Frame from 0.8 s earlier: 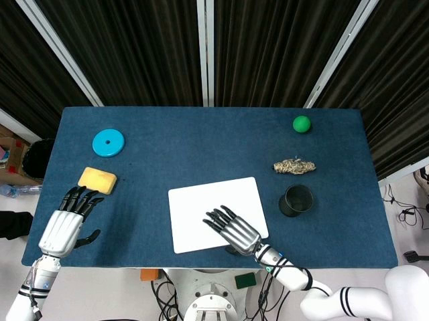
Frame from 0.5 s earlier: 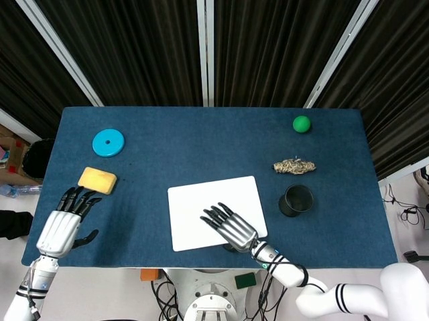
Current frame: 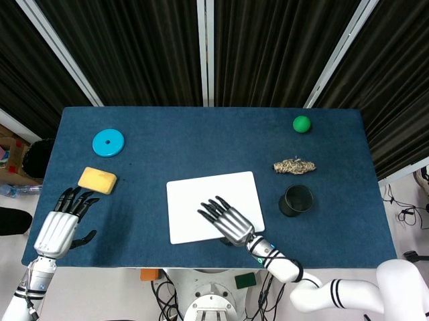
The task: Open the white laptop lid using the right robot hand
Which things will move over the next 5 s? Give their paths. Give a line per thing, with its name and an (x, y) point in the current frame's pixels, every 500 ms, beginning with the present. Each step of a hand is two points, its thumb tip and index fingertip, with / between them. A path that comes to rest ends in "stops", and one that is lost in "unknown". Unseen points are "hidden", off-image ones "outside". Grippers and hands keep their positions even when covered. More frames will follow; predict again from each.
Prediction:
white laptop: (214, 207) (210, 195) (206, 185) (204, 181) (204, 179) (206, 176) (207, 171) (205, 166) (201, 164) (198, 156) (196, 149)
left robot hand: (95, 231)/(99, 199) (103, 239)/(108, 207) (116, 245)/(122, 213) (139, 245)/(149, 214) (154, 239)/(165, 209) (164, 236)/(177, 209) (167, 227)/(181, 206) (167, 221)/(181, 202) (165, 219)/(179, 200) (164, 218)/(176, 198) (161, 219)/(172, 197)
right robot hand: (219, 237)/(198, 211) (213, 221)/(192, 195) (207, 207)/(186, 182) (204, 201)/(182, 176) (204, 198)/(183, 172) (204, 195)/(184, 169) (206, 190)/(189, 163) (206, 178)/(191, 149) (206, 151)/(193, 122) (205, 125)/(197, 99) (206, 110)/(202, 83)

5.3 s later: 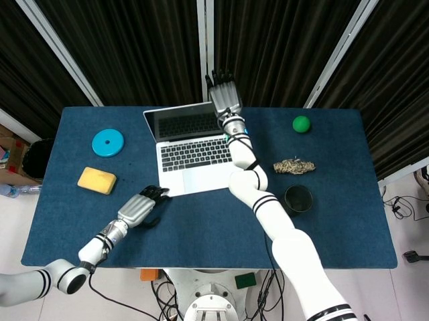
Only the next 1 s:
white laptop: (195, 148) (192, 153) (192, 157)
left robot hand: (160, 219)/(170, 197) (155, 228)/(166, 201) (135, 225)/(147, 193)
right robot hand: (208, 106)/(206, 76) (211, 107)/(204, 76) (220, 130)/(206, 102)

